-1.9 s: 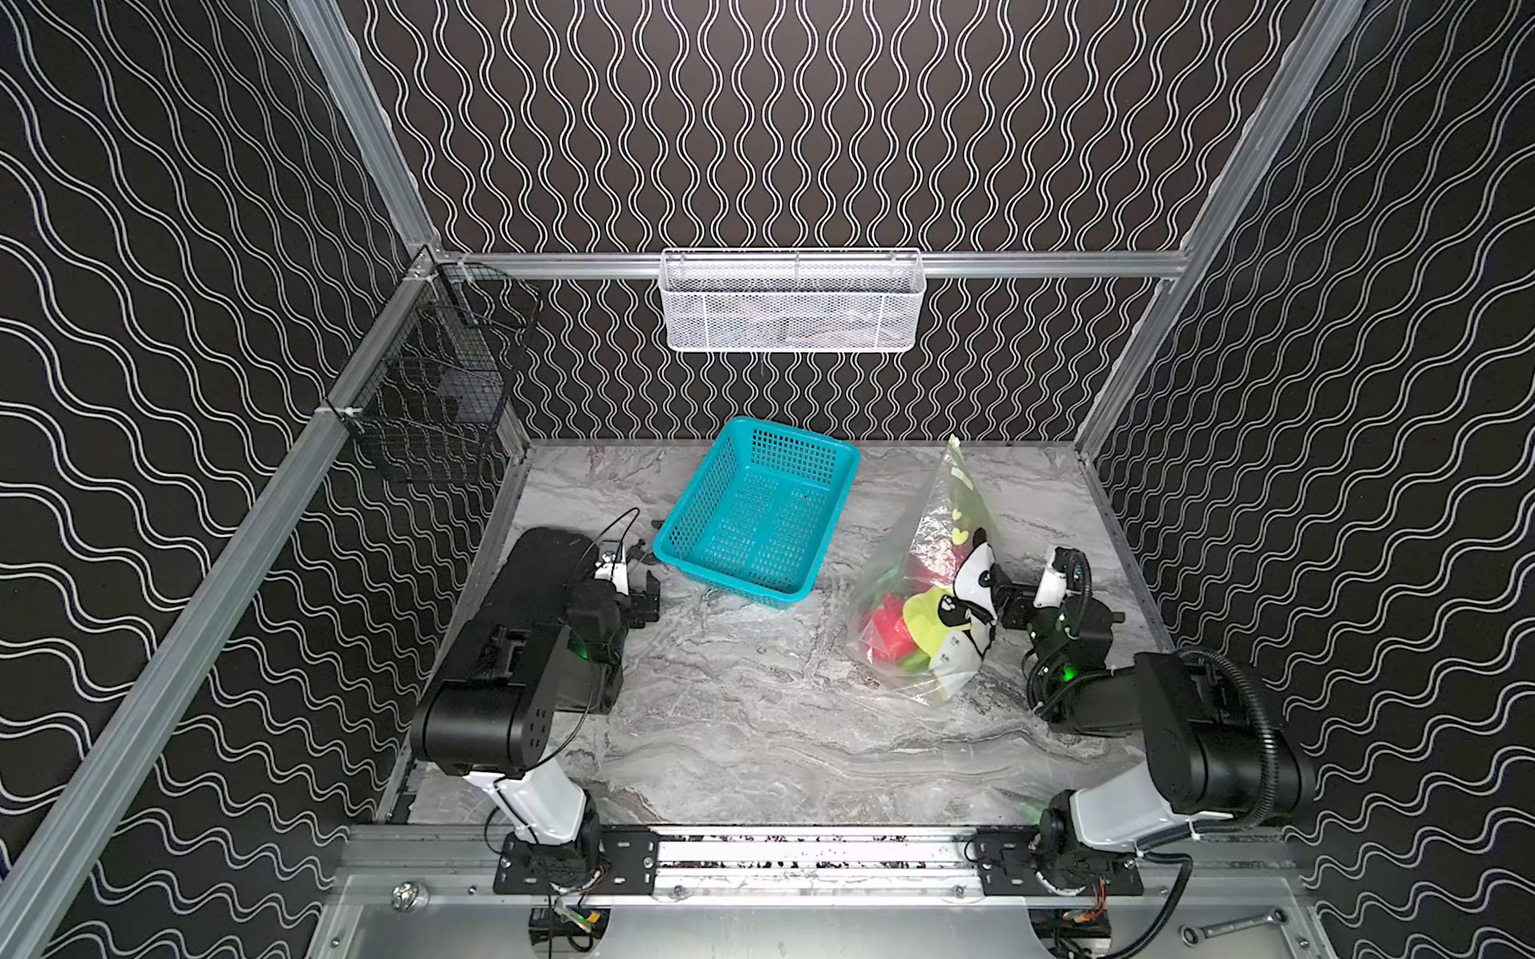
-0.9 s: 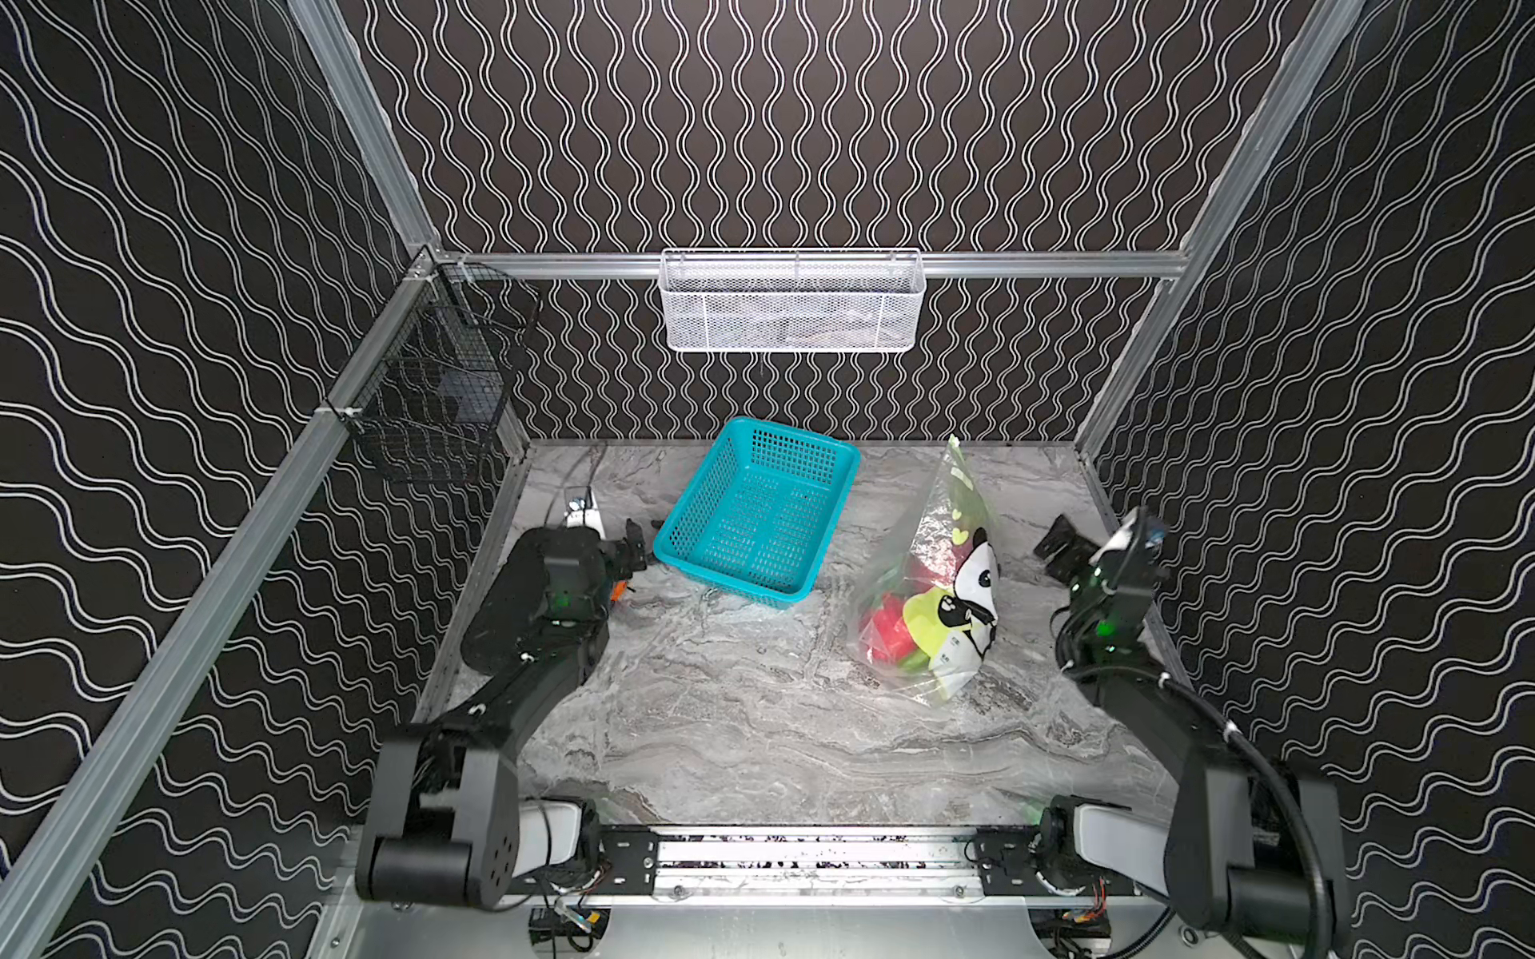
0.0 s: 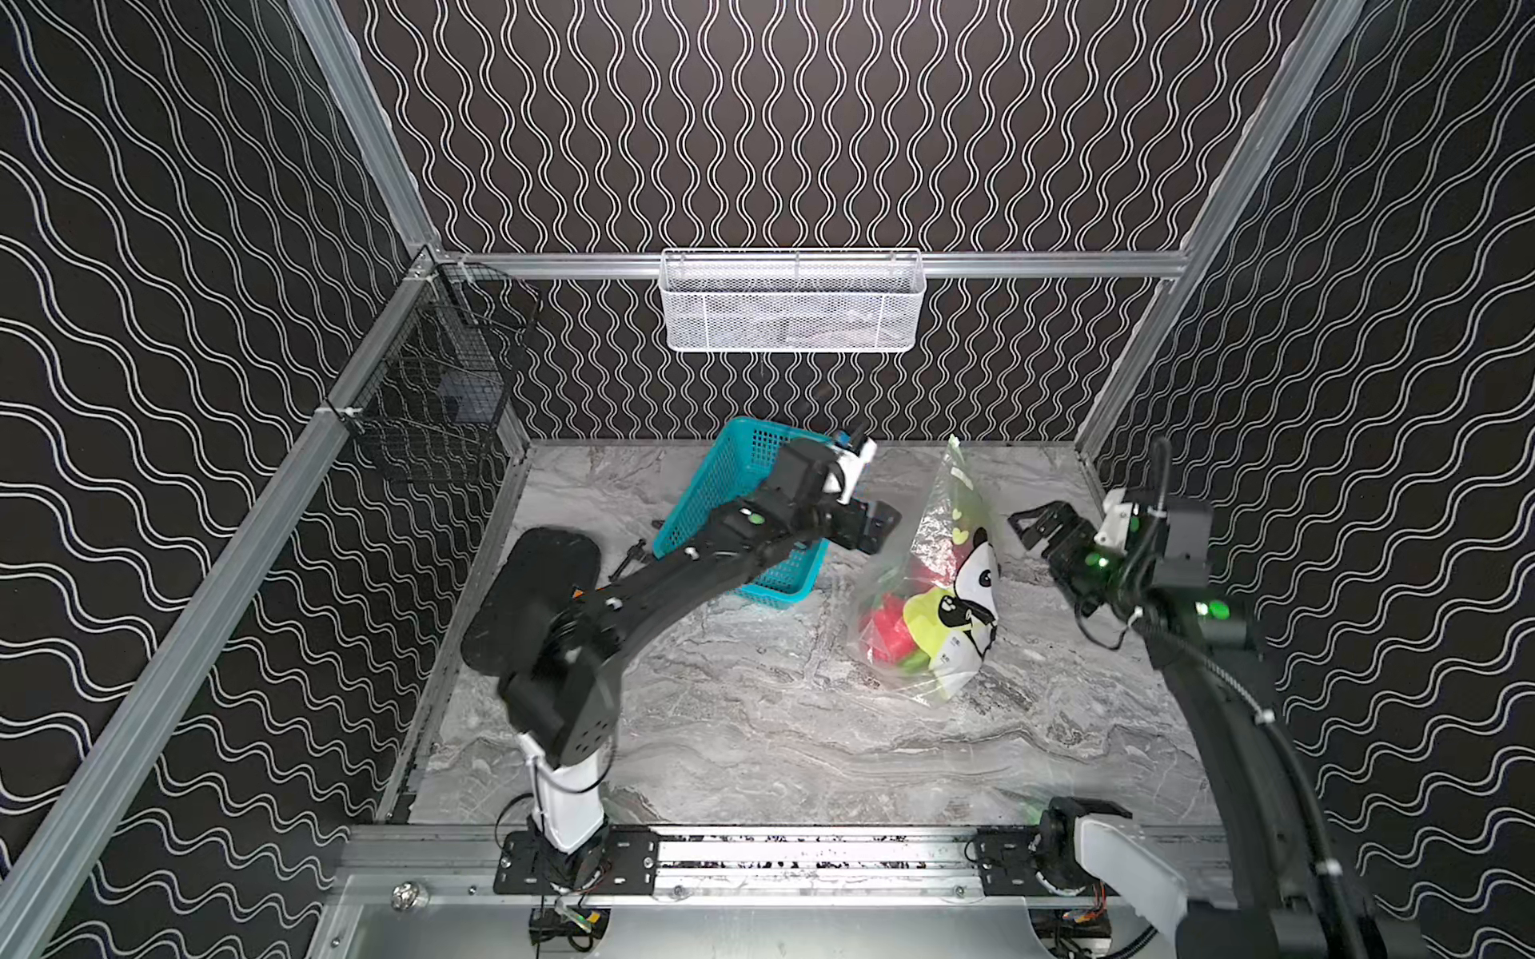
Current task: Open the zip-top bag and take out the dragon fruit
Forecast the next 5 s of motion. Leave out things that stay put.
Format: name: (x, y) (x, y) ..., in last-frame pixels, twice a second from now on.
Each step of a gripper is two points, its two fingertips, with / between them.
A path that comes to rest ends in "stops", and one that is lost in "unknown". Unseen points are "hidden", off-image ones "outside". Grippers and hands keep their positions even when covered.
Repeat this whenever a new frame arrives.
clear zip-top bag with panda print: (928, 590) (928, 590) (930, 591) (883, 555) (825, 557) (802, 645) (798, 673) stops
teal plastic basket: (758, 508) (758, 508) (758, 508) (758, 508) (746, 500) (735, 493) stops
pink dragon fruit with green leaves: (945, 544) (945, 544) (946, 546) (893, 514) (842, 525) (817, 606) (818, 632) (825, 635) stops
pink dragon fruit with green leaves: (899, 633) (899, 633) (899, 633) (856, 607) (790, 609) (757, 683) (748, 704) stops
robot's left gripper: (845, 496)/(896, 519) (924, 479)/(972, 505) (962, 469)/(967, 471) (916, 449)/(916, 450) (859, 478)/(859, 478) (830, 537)/(830, 538) (841, 584)/(841, 585) stops
robot's right gripper: (1013, 517)/(1050, 564) (995, 554)/(1024, 600) (988, 560)/(1019, 603) (1004, 502)/(1039, 538) (931, 487)/(952, 465) (866, 535)/(869, 507) (839, 554)/(841, 523) (844, 588)/(846, 560) (835, 574)/(837, 558) stops

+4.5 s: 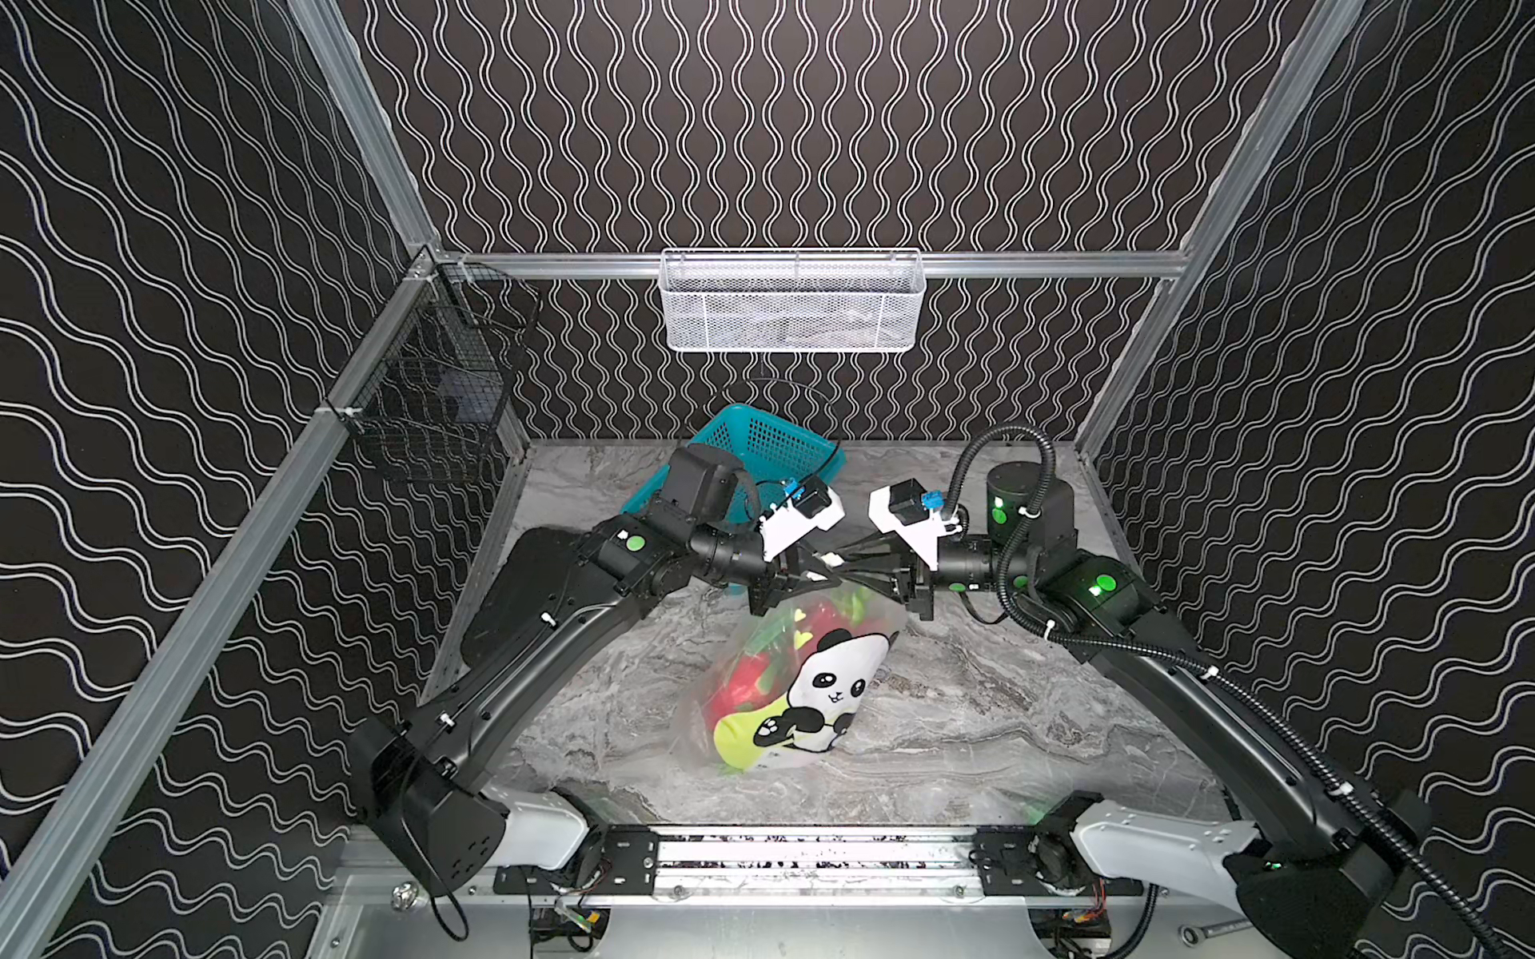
clear zip-top bag with panda print: (799, 676) (802, 676) (831, 670) (841, 667) (838, 667) (837, 667) (837, 667) (837, 667) (820, 669) (792, 631) (772, 620)
pink dragon fruit with green leaves: (825, 635) (830, 639) (861, 654) (875, 659) (874, 655) (873, 655) (873, 655) (873, 655) (861, 657) (824, 628) (796, 623)
pink dragon fruit with green leaves: (748, 705) (750, 703) (762, 698) (769, 695) (770, 695) (770, 695) (770, 695) (770, 695) (758, 700) (741, 661) (720, 649)
robot's left gripper: (842, 580)/(842, 581) (842, 581)/(843, 583) (825, 562)/(831, 589) (836, 564)/(838, 575) (834, 580)/(834, 581) (833, 584)/(833, 584) (832, 582)/(832, 583) (829, 585)/(829, 586) (807, 579)/(807, 579) (735, 509)/(735, 510) (738, 515)/(738, 516)
robot's right gripper: (834, 570)/(836, 555) (836, 567)/(836, 563) (839, 554)/(839, 550) (836, 571)/(836, 567) (830, 571)/(830, 564) (823, 578)/(823, 562) (825, 585)/(825, 571) (823, 572)/(824, 567) (842, 587)/(843, 582) (893, 612)/(895, 607) (906, 645)/(908, 640)

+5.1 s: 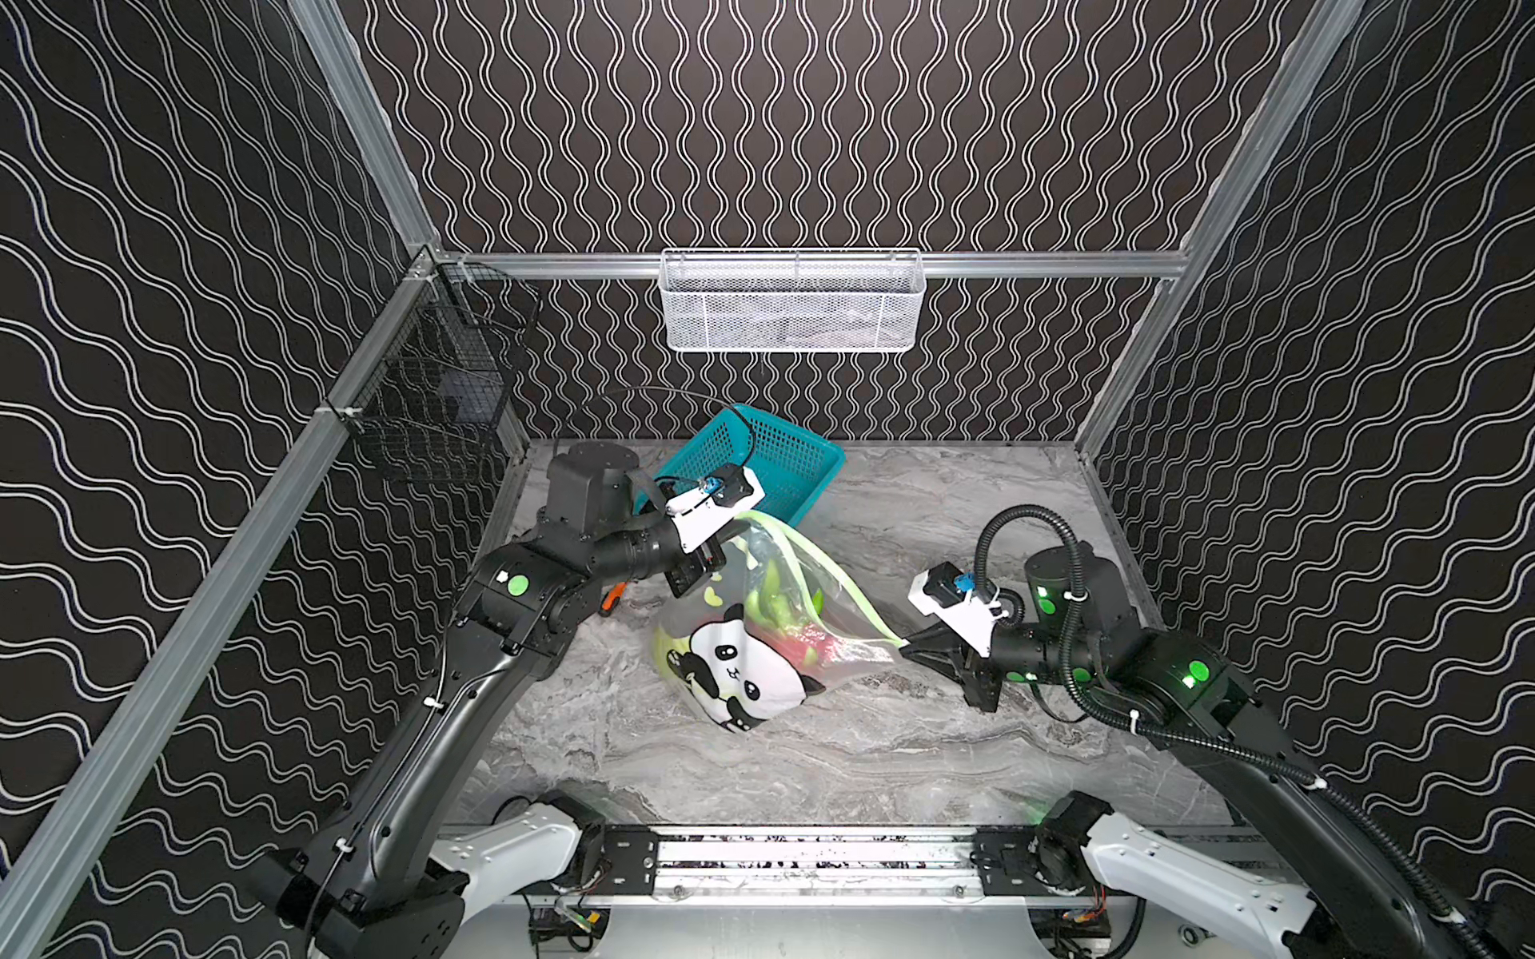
clear zip-top bag with panda print: (770, 626) (775, 647) (782, 650) (782, 658) (785, 659) (786, 657) (784, 660) (791, 661) (811, 656) (787, 645) (779, 631)
pink dragon fruit with green leaves: (794, 628) (811, 650) (811, 655) (811, 663) (811, 662) (813, 659) (813, 661) (817, 672) (819, 685) (780, 658) (768, 643)
pink dragon fruit with green leaves: (715, 655) (717, 664) (717, 669) (717, 669) (717, 669) (717, 669) (718, 669) (735, 674) (782, 681) (774, 671) (771, 660)
robot's left gripper: (747, 524)/(747, 524) (768, 562)/(768, 563) (768, 574)/(768, 575) (769, 575)/(770, 576) (769, 575)/(770, 576) (770, 575)/(770, 576) (771, 577)/(771, 578) (779, 571)/(779, 571) (783, 504)/(796, 535) (680, 492)/(732, 499) (638, 610)/(697, 589)
robot's right gripper: (903, 651)/(904, 646) (893, 664)/(916, 603) (864, 602)/(893, 556) (860, 611)/(881, 570) (863, 611)/(882, 567) (858, 625)/(874, 584) (842, 639)/(852, 605) (834, 631)/(834, 630) (838, 593)/(839, 593) (800, 543)/(801, 543) (785, 529)/(785, 529)

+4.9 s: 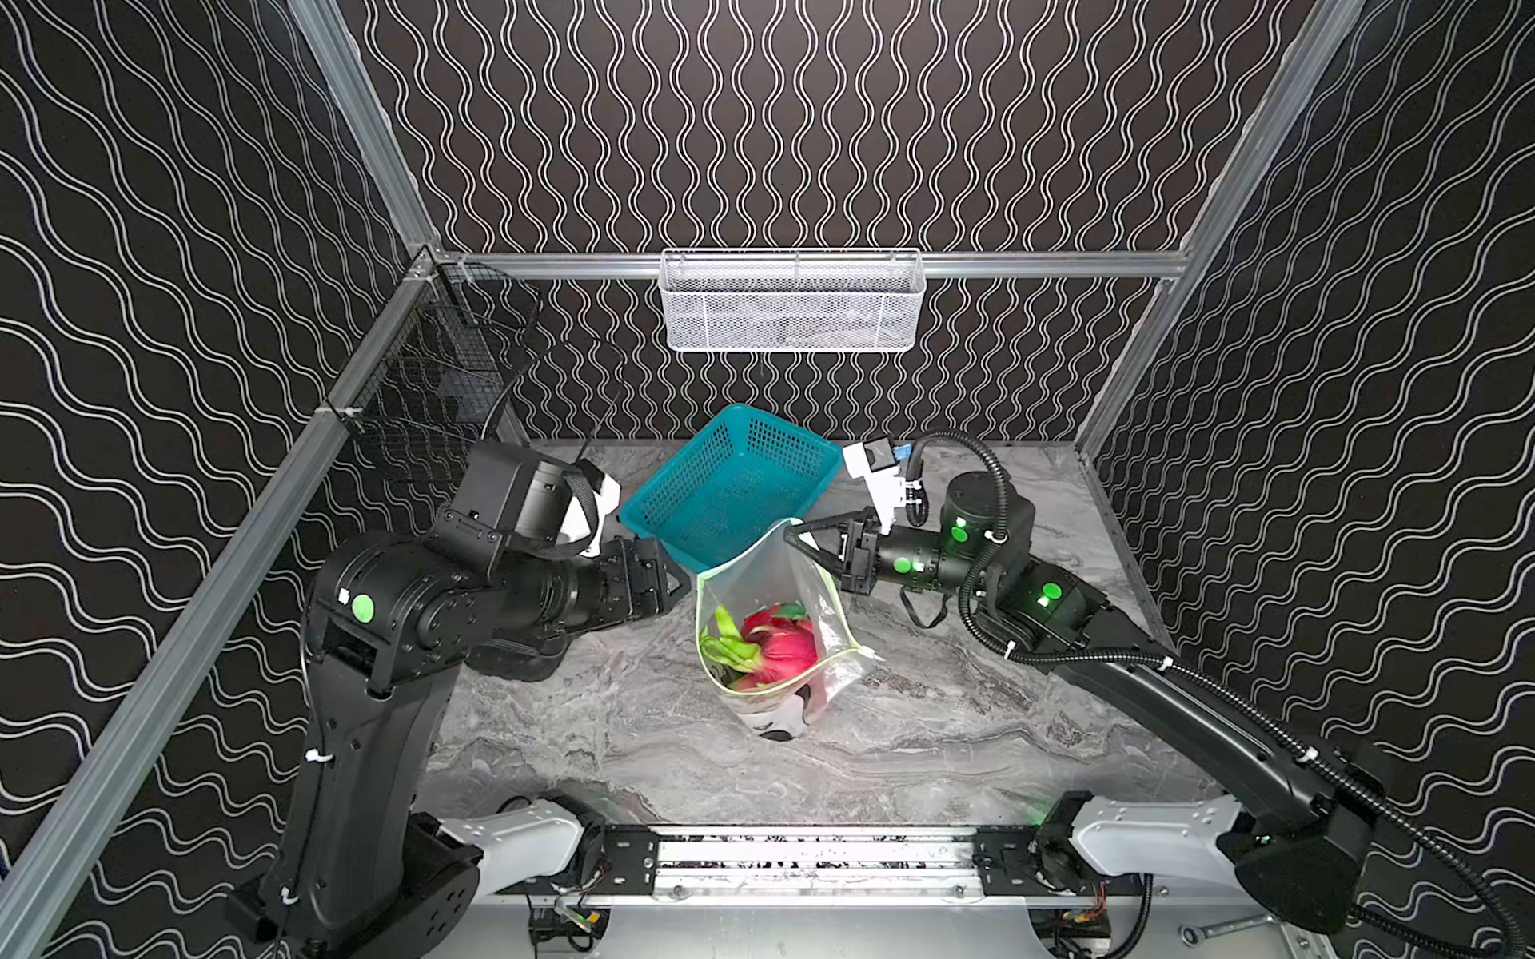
clear zip-top bag with panda print: (782, 633) (765, 623) (782, 609) (840, 575) (745, 612) (726, 634) (746, 636) stops
pink dragon fruit with green leaves: (770, 645) (758, 635) (779, 626) (838, 579) (753, 612) (749, 628) (774, 632) (779, 638) (778, 640) (782, 638) (803, 621)
pink dragon fruit with green leaves: (772, 662) (767, 655) (779, 647) (836, 607) (692, 643) (661, 656) (682, 653) stops
robot's left gripper: (631, 600)/(690, 584) (668, 636)/(715, 614) (736, 622)/(738, 621) (798, 551)/(800, 551) (717, 567)/(719, 567) (764, 601)/(766, 601) (808, 587)/(809, 587) (799, 588)/(801, 588) (797, 589)/(799, 590) (785, 588)/(797, 588) (769, 585)/(769, 585)
robot's right gripper: (785, 533)/(786, 533) (777, 520)/(778, 519) (792, 503)/(794, 503) (889, 482)/(891, 481) (795, 501)/(796, 500) (821, 575)/(822, 575) (835, 575)/(862, 568) (805, 604)/(831, 599) (769, 621)/(795, 608) (778, 607)/(783, 604) (803, 607)/(807, 604)

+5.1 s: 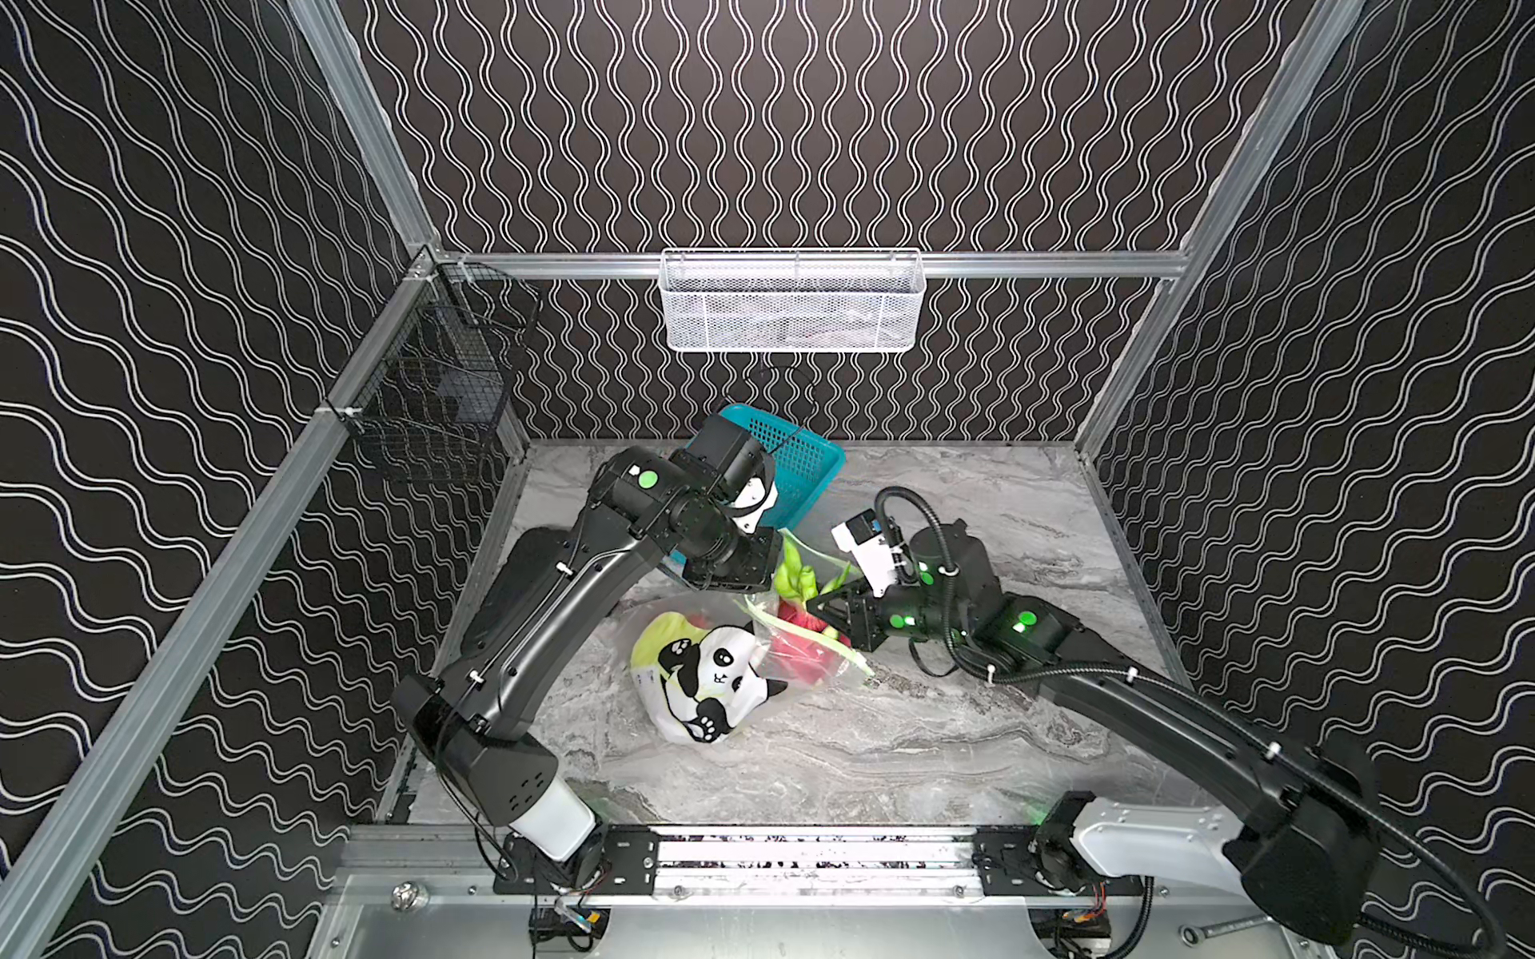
teal plastic basket: (732, 491) (732, 491) (732, 491) (732, 491) (732, 491) (732, 491) (735, 491) (786, 507) (805, 513) stops
pink dragon fruit with green leaves: (806, 619) (820, 590) (871, 545) (911, 528) (839, 501) (775, 474) (765, 482) (814, 493) (823, 530) (818, 542) (818, 542)
robot's left gripper: (768, 585)/(769, 585) (773, 585)/(774, 585) (772, 584)/(772, 584) (757, 577)/(757, 577) (737, 581)/(738, 581) (718, 589)/(719, 589) (711, 584)/(712, 584) (712, 582)/(713, 582) (732, 569)/(732, 569) (775, 554)/(776, 554) (809, 556)/(810, 556)
robot's right gripper: (808, 607)/(813, 604) (830, 574)/(835, 570) (855, 504)/(860, 501) (927, 511)/(934, 511) (845, 483)/(851, 483) (780, 454)/(784, 454) (764, 466)/(768, 467) (825, 468)/(829, 469) (854, 404)/(885, 406) (817, 571)/(835, 566) (808, 614)/(826, 616)

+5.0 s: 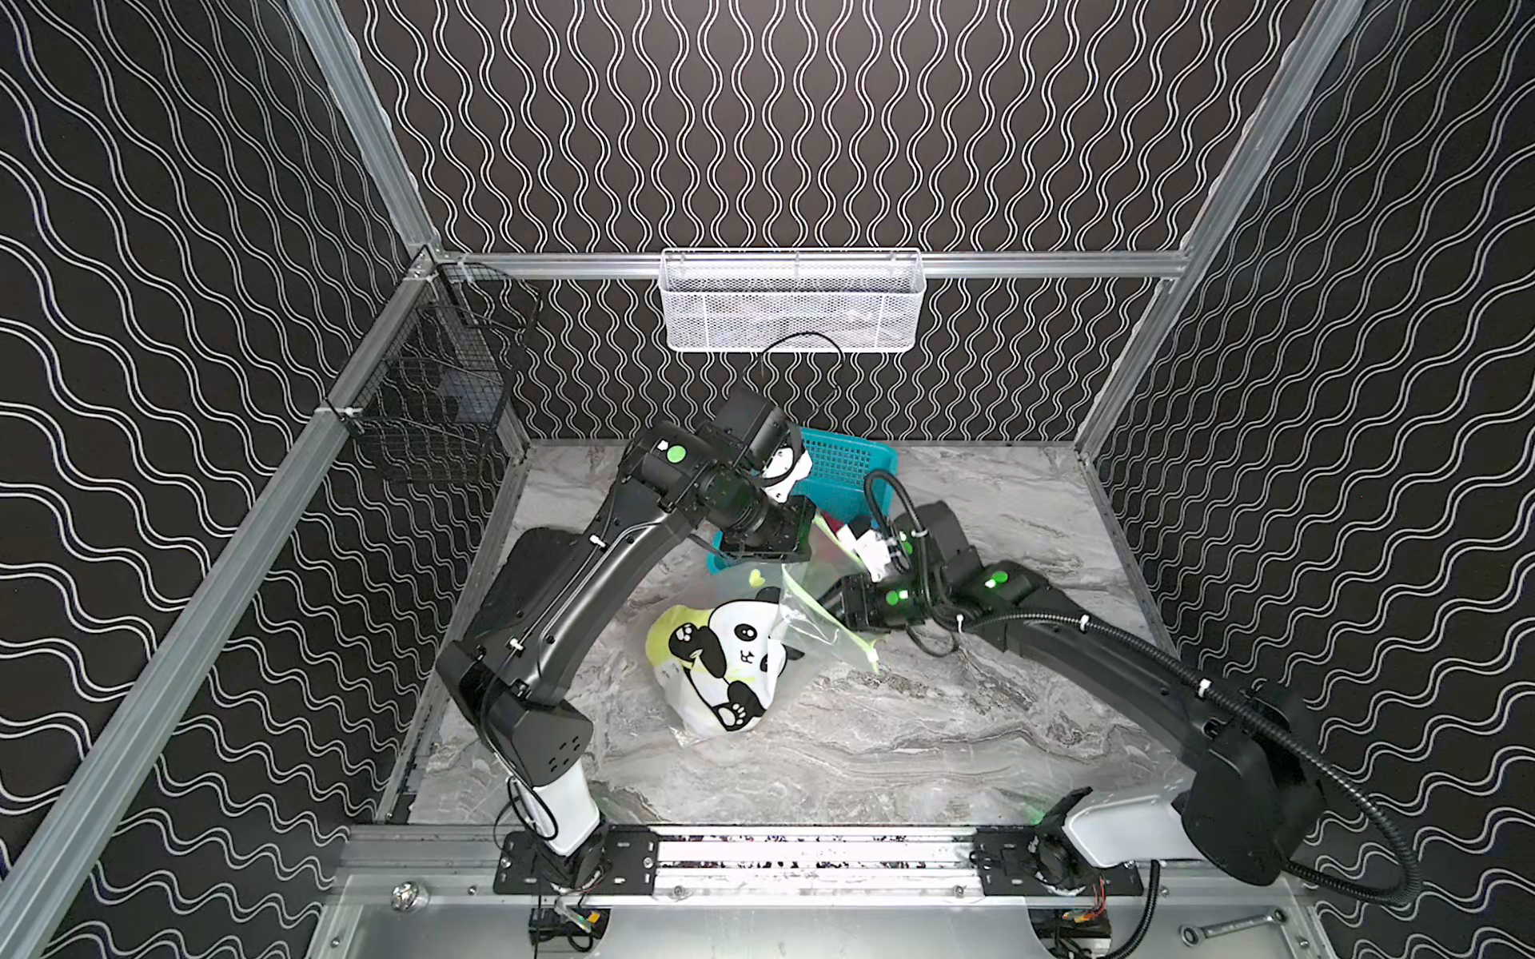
clear zip-top bag with panda print: (758, 628) (775, 652) (773, 652) (772, 652) (772, 657) (777, 664) (763, 658) (758, 651) (758, 634) (742, 676) (731, 690)
pink dragon fruit with green leaves: (693, 643) (693, 645) (693, 645) (693, 645) (693, 645) (695, 643) (699, 615) (706, 619) (710, 619) (724, 668) (721, 677)
robot's left gripper: (809, 555)/(810, 555) (705, 555)/(751, 550) (617, 651)/(661, 632) (617, 632)/(643, 601) (632, 631)/(650, 603) (647, 615)/(647, 614) (682, 557)/(682, 556) (706, 549)/(706, 548) (716, 518)/(717, 518) (695, 607)/(695, 607) (658, 643)/(658, 643)
robot's right gripper: (808, 614)/(826, 616) (823, 644)/(843, 651) (830, 652)/(850, 659) (830, 653)/(851, 659) (828, 663)/(849, 669) (832, 681)/(854, 688) (838, 689)/(860, 697) (822, 680)/(840, 685) (816, 673)/(833, 679) (805, 666)/(823, 671) (776, 711)/(811, 707)

